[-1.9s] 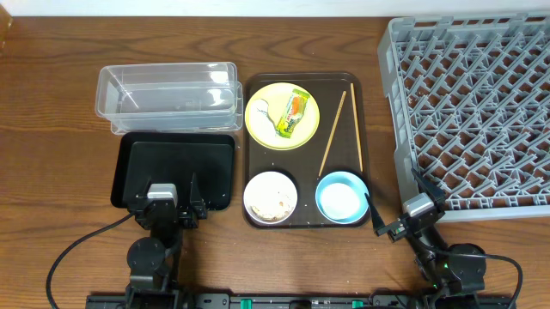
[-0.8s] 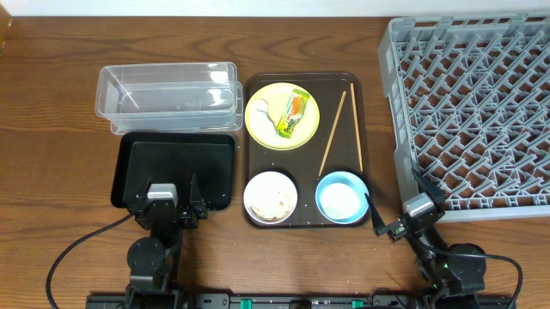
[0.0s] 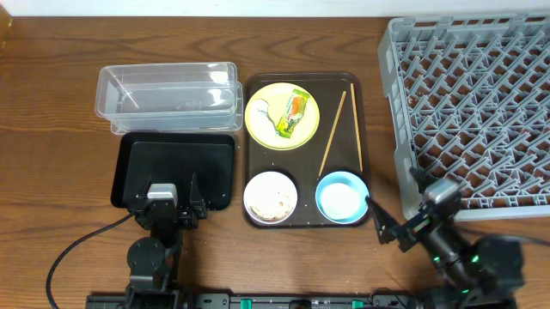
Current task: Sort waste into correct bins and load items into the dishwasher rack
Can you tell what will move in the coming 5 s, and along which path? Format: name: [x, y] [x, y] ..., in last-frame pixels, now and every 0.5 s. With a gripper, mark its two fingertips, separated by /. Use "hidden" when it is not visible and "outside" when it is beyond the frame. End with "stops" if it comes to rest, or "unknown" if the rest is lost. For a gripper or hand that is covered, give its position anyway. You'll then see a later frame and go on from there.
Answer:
white cup: [340, 200] [340, 200] [340, 200] [340, 200] [340, 200] [340, 200] [342, 198] [343, 197] [343, 197] [343, 197] [329, 165]
robot's left gripper: [152, 169]/[197, 171] [152, 169]/[197, 171] [152, 169]/[197, 171] [152, 169]/[197, 171] [152, 169]/[197, 171] [156, 168]/[200, 172] [190, 169]/[227, 180] [222, 145]/[255, 141] [299, 170]/[326, 180] [332, 186]/[346, 195] [332, 167]/[333, 168]
robot's right gripper: [368, 196]/[409, 170] [361, 157]/[391, 149] [350, 186]/[372, 186] [348, 195]/[366, 195] [357, 196]/[366, 197] [349, 192]/[361, 191] [347, 171]/[374, 169] [390, 160]/[416, 170] [390, 164]/[417, 174] [390, 163]/[416, 173] [379, 156]/[407, 162]

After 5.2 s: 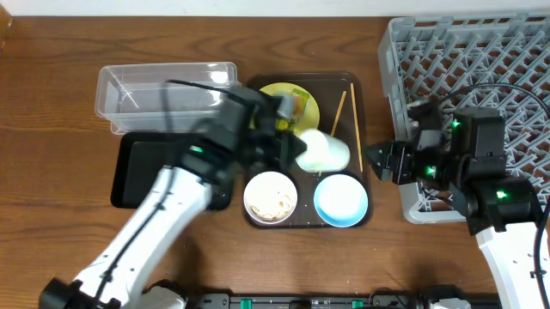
white cup: [323, 152] [314, 149] [320, 148] [342, 150] [389, 159] [435, 168] [436, 168] hidden hidden hidden hidden
white bowl: [270, 197] [270, 197] [270, 197] [270, 197] [270, 197] [270, 197] [270, 197] [270, 197] [270, 197] [270, 197] [271, 184]
leftover rice: [271, 201] [271, 201] [271, 201] [271, 201] [271, 201] [271, 201] [271, 201] [271, 201] [271, 201] [271, 201] [271, 188]
robot's left gripper: [313, 140]/[314, 140] [302, 146]/[302, 146] [301, 147]/[301, 147] [301, 145]/[301, 153] [301, 145]/[301, 153] [301, 145]/[301, 153] [301, 144]/[301, 152] [281, 148]/[299, 147] [280, 165]/[303, 168] [305, 189]/[307, 190] [306, 175]/[306, 175]
robot's right gripper: [361, 149]/[384, 146] [314, 169]/[324, 142] [309, 170]/[315, 148] [367, 141]/[380, 135] [438, 165]/[457, 182] [432, 162]/[447, 180] [436, 139]/[457, 169] [373, 158]/[403, 162] [372, 150]/[409, 158] stops

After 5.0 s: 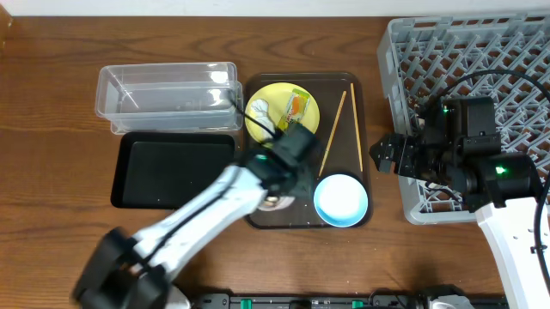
white bowl: [271, 184] [232, 158] [213, 152] [207, 150] [204, 151] [212, 155] [223, 160] [265, 184] [277, 195] [281, 189] [282, 192]
leftover rice: [271, 188] [222, 169] [200, 173] stops
robot's left gripper: [306, 175]/[306, 175] [236, 134]/[236, 134] [203, 134]/[203, 134] [200, 133]/[200, 133] [194, 130]/[194, 130] [194, 133]/[194, 132] [221, 141]/[221, 141] [298, 181]/[299, 181] [291, 168]/[320, 178] [274, 111]/[300, 121] [290, 97]/[312, 107]

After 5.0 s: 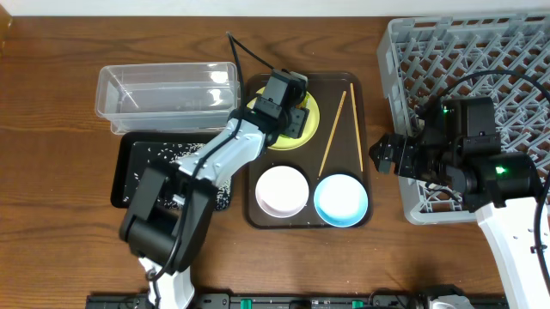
green snack wrapper: [293, 113] hidden [278, 79] hidden [212, 99] hidden hidden hidden hidden [212, 99] [212, 99]
crumpled white tissue: hidden hidden [263, 118] [263, 118] [263, 118] hidden hidden [220, 97] hidden [217, 94] [217, 94]
robot's left gripper: [289, 98]/[311, 108] [299, 113]/[301, 114] [286, 81]/[287, 81] [205, 71]/[224, 71] [262, 83]/[286, 88] [271, 118]/[286, 120] [277, 91]/[277, 91] [199, 80]/[226, 78] [211, 96]/[247, 101] [195, 118]/[239, 128] [177, 117]/[226, 133]
robot's right gripper: [372, 151]/[411, 160] [372, 152]/[411, 161] [372, 155]/[411, 164] [372, 155]/[411, 164] [372, 157]/[412, 166] [372, 157]/[412, 166] [372, 157]/[412, 166] [373, 156]/[412, 166] [379, 148]/[422, 158] stops

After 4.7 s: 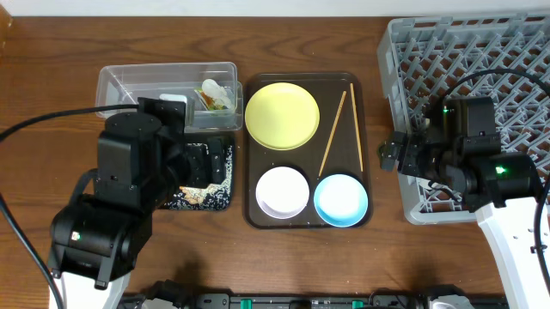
wooden chopstick: [332, 134] [332, 134] [332, 134] [332, 134] [332, 134] [332, 134] [332, 134] [332, 134] [337, 127] [366, 107] [421, 82]
robot's left gripper: [188, 121]/[234, 130] [157, 134]/[209, 151] [164, 167]/[211, 180] [179, 169]/[220, 181] stops
robot's right gripper: [380, 148]/[423, 158] [380, 148]/[423, 158] [380, 148]/[423, 158] [380, 148]/[424, 158] [380, 148]/[424, 158] [380, 140]/[423, 150] [321, 138]/[356, 137] [325, 132]/[346, 134] [342, 140]/[342, 140] [370, 106]/[370, 106] [422, 88]/[422, 88]

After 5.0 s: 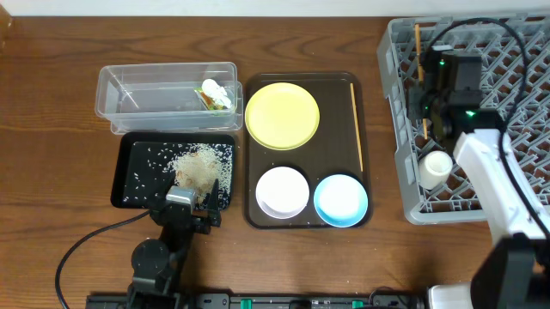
blue bowl: [340, 201] [340, 201] [340, 201] [340, 201] [340, 201] [340, 201] [340, 201] [340, 201] [346, 189] [359, 160] [422, 109]
wooden chopstick: [421, 82] [407, 88] hidden hidden hidden hidden hidden hidden hidden hidden hidden
wooden chopstick: [357, 127] [357, 127] [357, 127] [348, 129] [380, 107] [411, 84] [413, 83] [402, 92] stops
robot's right gripper: [422, 88]/[422, 88] [392, 103]/[414, 100] [345, 136]/[362, 134] [345, 135]/[360, 134] [344, 138]/[344, 138] [416, 77]/[416, 77] [405, 89]/[424, 88] [373, 153]/[391, 153] [361, 195]/[376, 195] [374, 186]/[374, 186] [471, 106]/[471, 106]

